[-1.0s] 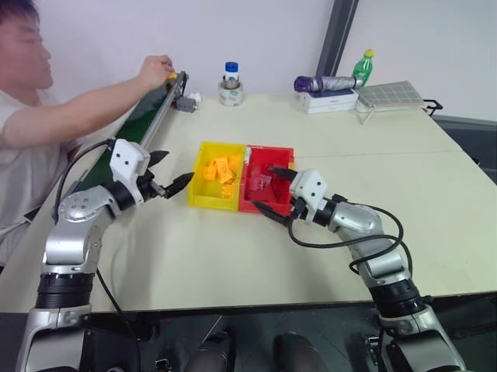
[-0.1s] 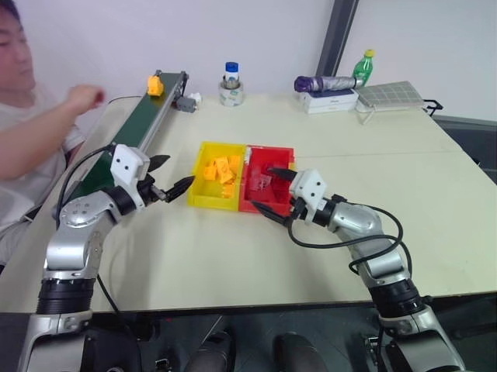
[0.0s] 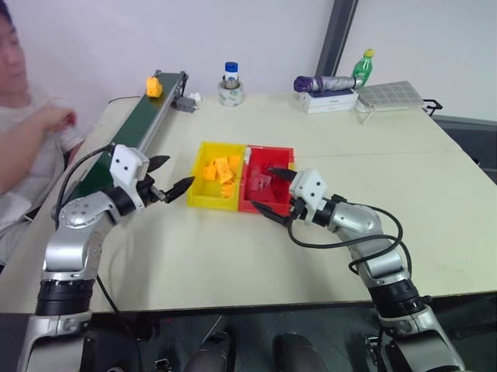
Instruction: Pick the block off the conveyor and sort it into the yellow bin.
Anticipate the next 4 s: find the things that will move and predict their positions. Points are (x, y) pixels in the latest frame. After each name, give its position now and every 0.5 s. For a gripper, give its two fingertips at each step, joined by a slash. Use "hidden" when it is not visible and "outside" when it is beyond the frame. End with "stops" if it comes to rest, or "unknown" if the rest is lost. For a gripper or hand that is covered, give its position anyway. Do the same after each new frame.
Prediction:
yellow-orange toy block: (154, 88) (151, 95) (145, 104) (136, 113) (127, 125) (117, 136) (108, 150) (130, 134) (200, 153)
left gripper: (170, 157)/(195, 177) (109, 167)/(146, 177) (71, 189)/(108, 191) (66, 183)/(105, 183) (70, 165)/(109, 165) (78, 143)/(117, 142) (95, 153)/(123, 153) (117, 130)/(139, 133) (191, 143)/(211, 148)

